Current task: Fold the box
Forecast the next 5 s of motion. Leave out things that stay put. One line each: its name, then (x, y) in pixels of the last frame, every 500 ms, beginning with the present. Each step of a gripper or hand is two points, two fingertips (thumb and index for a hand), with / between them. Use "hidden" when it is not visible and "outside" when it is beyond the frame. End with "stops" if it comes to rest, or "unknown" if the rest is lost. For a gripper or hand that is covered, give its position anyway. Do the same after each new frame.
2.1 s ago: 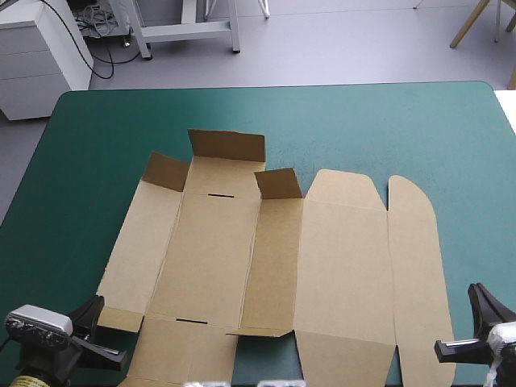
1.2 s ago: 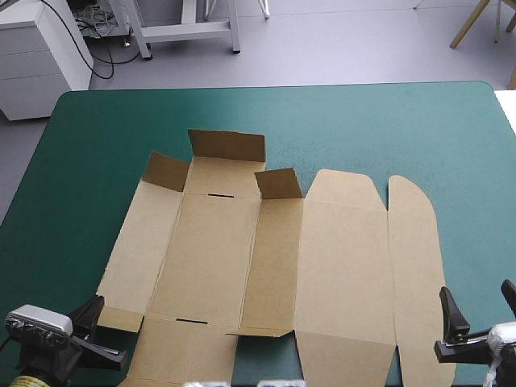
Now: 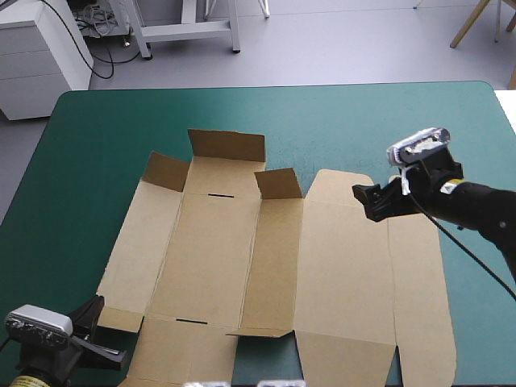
brown cardboard box: (277, 268) (277, 268) (277, 268) (277, 268) (270, 263) (254, 254) (258, 258) (264, 265) (269, 270) stops
left gripper: (98, 296)/(103, 298) (98, 296)/(103, 298) (98, 296)/(103, 298) (98, 296)/(103, 298) (98, 296)/(103, 298) (98, 296)/(103, 298) (98, 296)/(103, 298) (98, 296)/(103, 298) (95, 295)/(106, 298) (83, 292)/(116, 301) (72, 290)/(127, 304)
right gripper: (354, 188)/(396, 177) (302, 177)/(329, 160) (285, 179)/(304, 162) (278, 192)/(291, 176) (277, 186)/(280, 181) (271, 180)/(274, 176) (270, 184)/(271, 180) (270, 190)/(270, 185) (272, 192)/(271, 185) (278, 186)/(279, 171) (285, 180)/(287, 157)

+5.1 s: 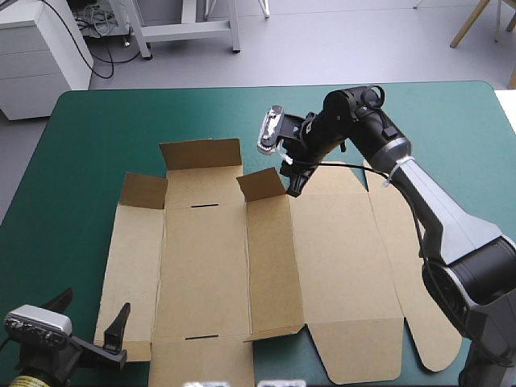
brown cardboard box: (269, 270) (269, 270) (269, 270) (269, 270) (269, 270) (270, 270) (270, 270) (271, 269) (269, 264) (267, 259) (263, 245)
left gripper: (70, 289)/(128, 304) (86, 277)/(122, 295) (102, 265)/(116, 287) (118, 253)/(110, 278) (121, 258)/(110, 271) (134, 268)/(116, 273) (157, 281)/(132, 285) (154, 272)/(149, 276) (145, 257)/(141, 260) (135, 241)/(132, 245) (161, 197)/(157, 200)
right gripper: (285, 179)/(288, 156) (325, 202)/(344, 181) (364, 225)/(400, 207) (402, 248)/(454, 233) (410, 259)/(465, 245) (414, 263)/(472, 252) (414, 260)/(472, 250) stops

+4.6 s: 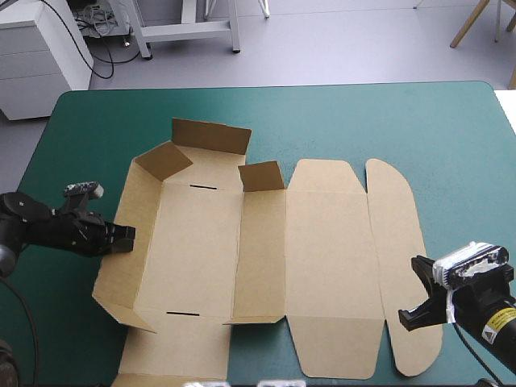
brown cardboard box: (267, 259) (262, 244) (270, 243) (285, 252) (293, 259) (293, 261) (288, 265) (282, 269) (279, 269) (277, 269) (274, 269)
left gripper: (134, 239)/(131, 244) (164, 192)/(161, 195) (205, 168)/(202, 167) (245, 159)/(243, 155) (260, 159)/(259, 155) (265, 161)/(264, 156) (265, 165)/(265, 159) (262, 176)/(262, 170) (261, 177)/(261, 171) stops
right gripper: (414, 258)/(472, 248) (413, 258)/(472, 248) (409, 260)/(468, 249) (405, 263)/(463, 250) (405, 263)/(463, 250) (405, 263)/(463, 250) (410, 260)/(454, 249) (420, 244)/(427, 240) (406, 215)/(411, 211) (392, 185)/(396, 181) (382, 171)/(383, 166)

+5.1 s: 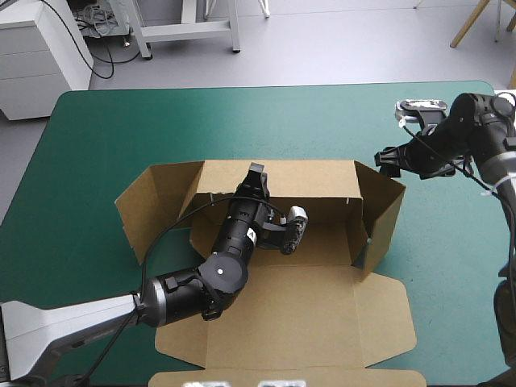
right gripper: (381, 173)/(383, 168) (376, 204)/(378, 199) (369, 231)/(370, 225) (350, 242)/(351, 237) (323, 255)/(324, 250) (334, 212)/(334, 206) (361, 176)/(362, 170) (385, 162)/(386, 157) (376, 194)/(376, 189) (367, 226)/(367, 221) (350, 235)/(350, 230)

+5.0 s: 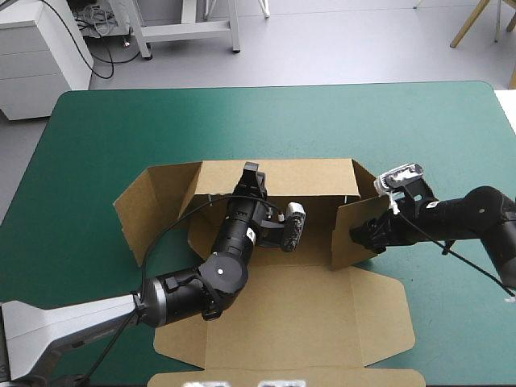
brown cardboard box: (272, 269) (272, 269) (269, 269) (262, 270) (266, 272) (276, 262) (283, 252) (283, 252) (285, 254) (290, 261) (289, 270)
left gripper: (254, 179)/(254, 173) (254, 179)/(254, 173) (253, 179)/(253, 172) (254, 184)/(254, 170) (266, 204)/(269, 169) (274, 208)/(279, 173) (262, 218)/(252, 165) (214, 206)/(183, 144) (125, 144)/(111, 153) (69, 161)/(73, 191) (68, 160)/(72, 191)
right gripper: (350, 235)/(351, 231) (332, 231)/(334, 226) (322, 225)/(327, 220) (338, 217)/(350, 213) (339, 214)/(345, 211) (341, 194)/(347, 192) (345, 177)/(351, 175) (345, 177)/(351, 175) (347, 178)/(353, 177) (355, 187)/(361, 186) (354, 202)/(363, 202)

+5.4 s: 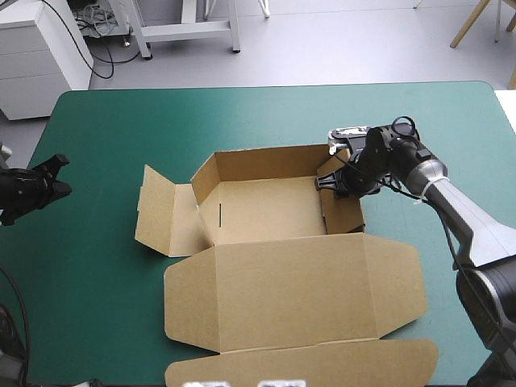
brown cardboard box: (290, 266) (290, 266) (290, 266) (290, 266) (290, 266) (293, 262) (293, 253) (288, 234) (271, 226) (267, 216) (271, 206)
left gripper: (68, 160)/(72, 190) (67, 159)/(71, 190) (67, 159)/(71, 190) (67, 159)/(71, 190) (67, 159)/(71, 190) (67, 159)/(70, 190) (68, 160)/(70, 190) (71, 167)/(70, 189) (73, 174)/(75, 193) (115, 164)/(115, 183) (160, 150)/(159, 165)
right gripper: (336, 196)/(361, 193) (332, 159)/(378, 152) (344, 163)/(390, 158) (338, 182)/(384, 178) (328, 202)/(375, 199) (339, 196)/(365, 194) (354, 187)/(362, 185) (373, 167)/(381, 166) (366, 160)/(373, 159) (353, 148)/(360, 146) (345, 138)/(352, 136)
human hand: outside outside (134, 50)/(130, 62) (201, 30)/(197, 40) (281, 7)/(277, 13) outside outside outside outside outside outside

